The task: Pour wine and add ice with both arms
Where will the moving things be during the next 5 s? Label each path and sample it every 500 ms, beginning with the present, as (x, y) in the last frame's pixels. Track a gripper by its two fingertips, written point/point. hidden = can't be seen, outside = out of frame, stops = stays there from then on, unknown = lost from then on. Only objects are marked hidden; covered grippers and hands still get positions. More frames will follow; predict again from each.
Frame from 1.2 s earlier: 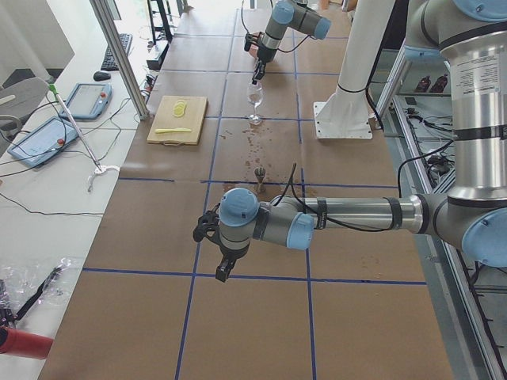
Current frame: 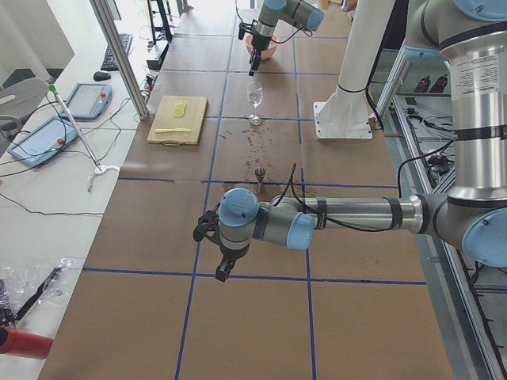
robot's left gripper: (225, 275)/(239, 250) (226, 276)/(241, 251) (226, 276)/(240, 250) (226, 275)/(240, 250) (226, 275)/(240, 250) (231, 278)/(243, 252) (236, 280)/(247, 253) (235, 279)/(246, 252) (233, 277)/(244, 251) stops
robot's right gripper: (251, 77)/(251, 66) (236, 49)/(235, 39) (236, 25)/(232, 16) (250, 9)/(246, 1) (262, 8)/(260, 0) (266, 11)/(265, 4) stops

